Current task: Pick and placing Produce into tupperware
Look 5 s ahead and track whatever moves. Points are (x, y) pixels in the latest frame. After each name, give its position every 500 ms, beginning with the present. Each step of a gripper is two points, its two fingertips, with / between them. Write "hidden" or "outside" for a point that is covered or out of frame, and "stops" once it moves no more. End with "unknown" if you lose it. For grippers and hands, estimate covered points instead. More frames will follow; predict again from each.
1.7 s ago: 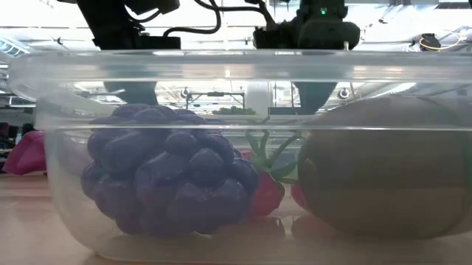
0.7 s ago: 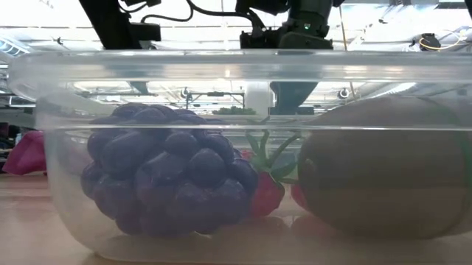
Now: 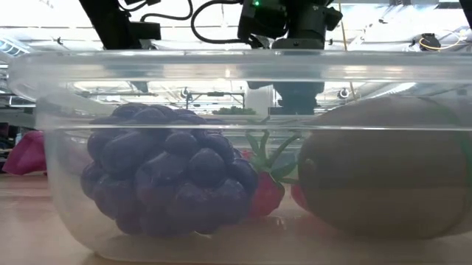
right gripper: (282, 133)/(305, 135) (279, 140)/(307, 141) (275, 146)/(308, 148) (273, 152)/(309, 154) (271, 156)/(305, 158) (270, 160)/(301, 161) (270, 162)/(297, 163) (273, 162)/(293, 163) (274, 158)/(294, 159) (286, 140)/(308, 141) (290, 59)/(318, 59)

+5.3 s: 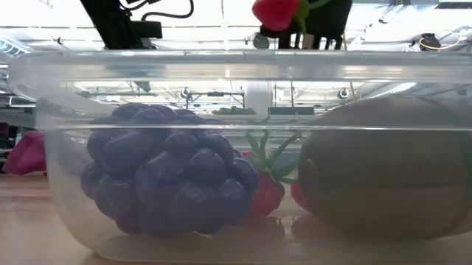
red toy strawberry: (280, 11) (321, 21) (321, 54) (321, 87) (322, 120) (322, 140) (322, 147) stops
left gripper: (145, 93)/(150, 91) (145, 93)/(150, 91) (145, 93)/(150, 91) (145, 93)/(150, 91) (145, 93)/(150, 91) (145, 93)/(150, 91) (145, 93)/(150, 91) (145, 93)/(150, 91) (144, 93)/(150, 91) (141, 81)/(147, 78) (131, 40)/(135, 30)
right gripper: (280, 13)/(310, 12) (317, 24)/(352, 22) (316, 56)/(351, 55) (315, 89)/(350, 88) (313, 121)/(350, 121) (313, 141)/(353, 141) (309, 135)/(347, 131) (301, 113)/(335, 101) (313, 99)/(337, 88) (354, 95)/(363, 95) (382, 75)/(393, 78)

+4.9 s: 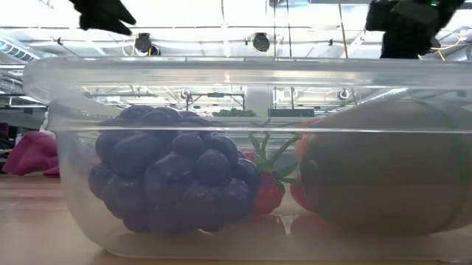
left gripper: (131, 34)/(136, 23) (129, 63)/(132, 57) (127, 71)/(130, 60) (124, 76)/(127, 61) (119, 66)/(125, 54) (113, 56)/(122, 46) (109, 63)/(114, 52) (115, 80)/(117, 68) (123, 95)/(128, 90) (126, 97)/(130, 90) (124, 90)/(126, 78)
right gripper: (383, 78)/(395, 79) (376, 63)/(386, 72) (381, 61)/(391, 75) (386, 60)/(396, 78) (394, 63)/(401, 88) (401, 66)/(406, 97) (387, 59)/(397, 76) (385, 59)/(395, 76) (385, 63)/(397, 78) (388, 86)/(412, 90) (390, 99)/(420, 96)

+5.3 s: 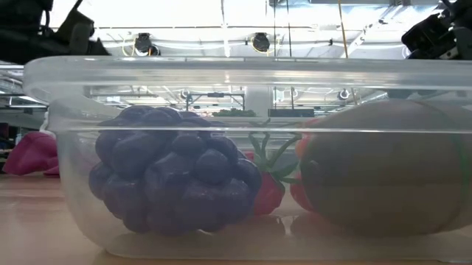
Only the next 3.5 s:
left gripper: (118, 76)/(118, 63) (122, 88)/(125, 79) (127, 99)/(133, 96) (126, 90)/(130, 78) (124, 79)/(128, 57) stops
right gripper: (389, 99)/(420, 96) (389, 99)/(409, 79) (388, 99)/(398, 63) (387, 99)/(395, 61) stops

